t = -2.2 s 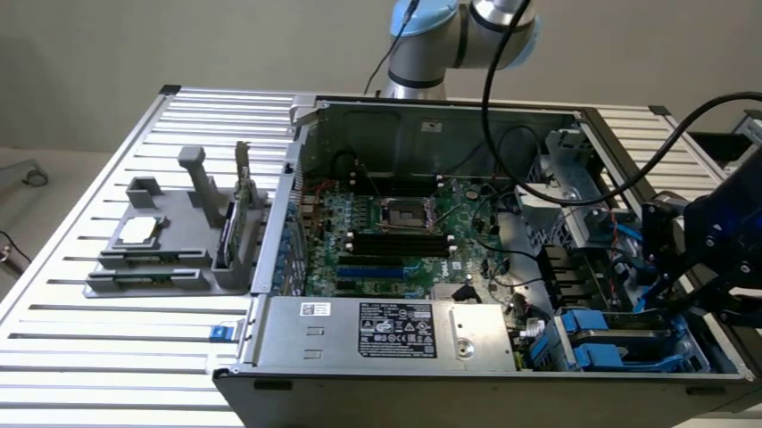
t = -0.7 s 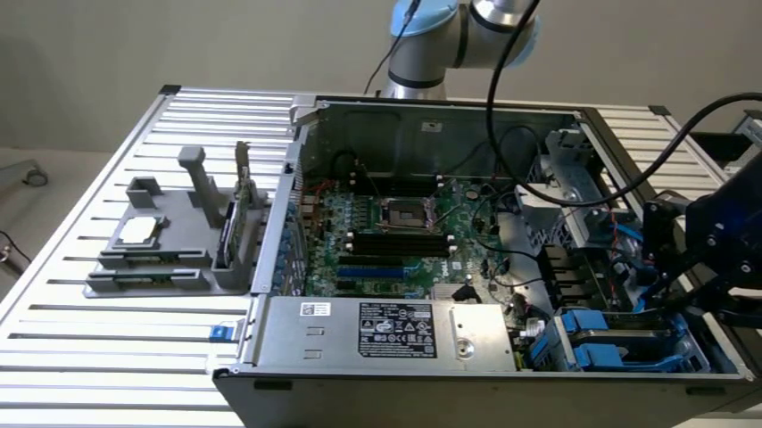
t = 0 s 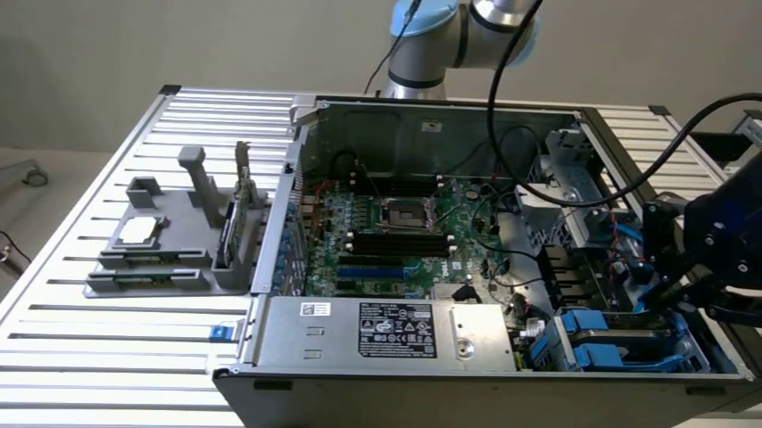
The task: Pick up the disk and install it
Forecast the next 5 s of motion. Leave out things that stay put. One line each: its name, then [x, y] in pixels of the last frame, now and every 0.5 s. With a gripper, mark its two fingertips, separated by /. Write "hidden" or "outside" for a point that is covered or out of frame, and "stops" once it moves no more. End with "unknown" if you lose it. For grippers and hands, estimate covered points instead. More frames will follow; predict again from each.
gripper: [656, 306]/[651, 300] [655, 305]/[649, 300] [657, 301]/[651, 295] [657, 295]/[652, 289] [657, 290]/[652, 285] [655, 290]/[650, 284] [652, 291]/[647, 285] [650, 295]/[645, 289] [651, 302]/[645, 296] [651, 309]/[645, 302] [647, 310]/[641, 304]

